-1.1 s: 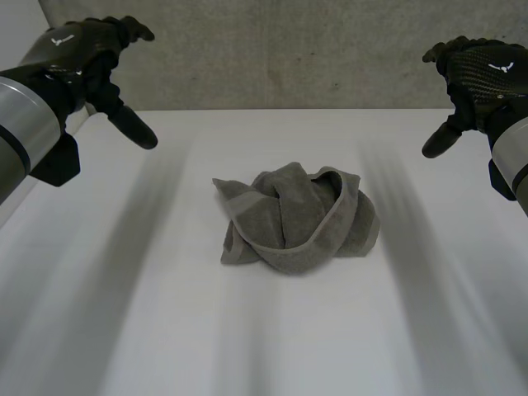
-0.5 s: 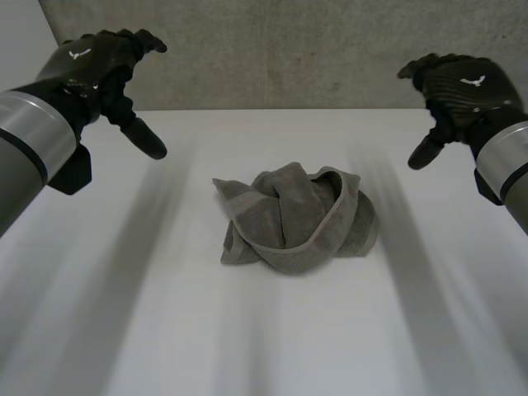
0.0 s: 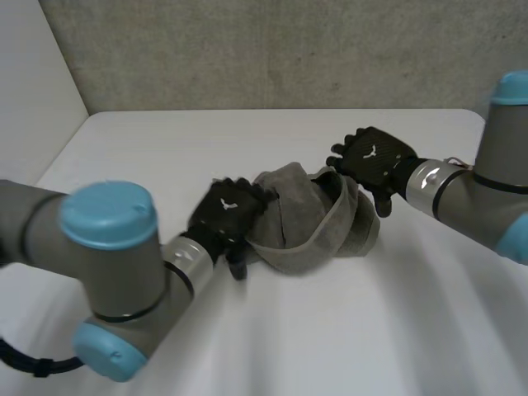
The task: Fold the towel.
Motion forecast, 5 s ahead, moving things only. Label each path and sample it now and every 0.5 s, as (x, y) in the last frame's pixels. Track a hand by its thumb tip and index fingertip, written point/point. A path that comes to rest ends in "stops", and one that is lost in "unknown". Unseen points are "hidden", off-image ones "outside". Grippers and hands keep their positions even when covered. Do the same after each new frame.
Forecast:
gray towel: (298, 219) (296, 192) (293, 166) (291, 198) (290, 226) (290, 226) (290, 226) (290, 225) (289, 225) (276, 214) (279, 210)
left hand: (240, 276)/(275, 196) (229, 224)/(255, 154) (218, 172)/(236, 113) (190, 211)/(207, 159) (171, 249)/(188, 201) (170, 251)/(189, 203) (170, 254)/(189, 205) (170, 256)/(189, 206) (169, 259)/(190, 207) (170, 260)/(191, 207) (169, 264)/(192, 210)
right hand: (384, 214)/(328, 162) (380, 183)/(341, 131) (376, 151)/(353, 99) (382, 209)/(358, 158) (392, 262)/(365, 214) (404, 275)/(377, 233) (416, 289)/(390, 252) (419, 292)/(395, 258) (423, 291)/(399, 260) (434, 269)/(415, 238) (461, 249)/(447, 218)

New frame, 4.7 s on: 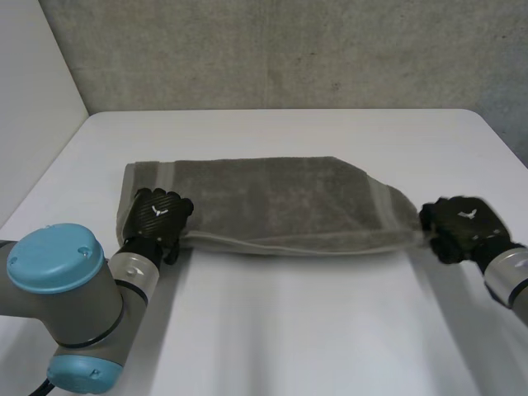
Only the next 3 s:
gray towel: (268, 207) (285, 211) (282, 210) (279, 208) (272, 177) (274, 177) (285, 212)
left hand: (170, 261)/(191, 206) (168, 266)/(192, 212) (167, 212)/(185, 161) (165, 159)/(178, 111) (158, 162)/(173, 114) (139, 201)/(165, 149) (118, 245)/(155, 188)
right hand: (441, 256)/(425, 224) (474, 244)/(462, 215) (453, 195)/(436, 164) (433, 146)/(410, 112) (411, 163)/(388, 128) (423, 206)/(400, 171) (462, 238)/(437, 208)

